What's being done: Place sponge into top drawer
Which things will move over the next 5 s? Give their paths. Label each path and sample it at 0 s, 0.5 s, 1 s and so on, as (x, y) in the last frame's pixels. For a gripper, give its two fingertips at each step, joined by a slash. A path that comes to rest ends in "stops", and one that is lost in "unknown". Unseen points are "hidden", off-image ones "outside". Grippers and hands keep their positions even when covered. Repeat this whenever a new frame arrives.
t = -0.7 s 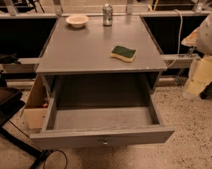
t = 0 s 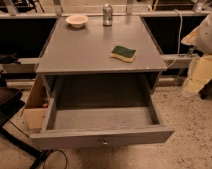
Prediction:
green and yellow sponge: (123, 54) (123, 54) (123, 54) (123, 54) (123, 54) (123, 54) (123, 54) (122, 53) (121, 51) (126, 50) (133, 55)
robot gripper with yellow fingers: (185, 94)/(182, 42) (169, 80)/(171, 36) (153, 67)/(160, 31) (141, 58)/(153, 29) (136, 59)/(146, 32) (129, 60)/(138, 36) (125, 61)/(132, 42) (125, 59)/(130, 44) (125, 58)/(129, 46) (130, 56)/(134, 43) (139, 63)/(141, 48)

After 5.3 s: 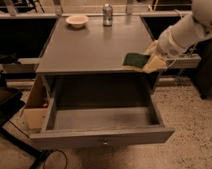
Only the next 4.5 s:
green and yellow sponge: (137, 62) (136, 85) (135, 92) (128, 99) (112, 109) (112, 109) (113, 108) (112, 112) stops
robot gripper with yellow fingers: (144, 71)/(145, 54) (143, 93)/(144, 78) (141, 100)/(142, 85) (134, 106)/(135, 91) (118, 116)/(118, 102) (118, 116)/(118, 102) (118, 115)/(119, 100) (119, 119)/(120, 95) (122, 121)/(121, 89) (131, 109)/(123, 75)

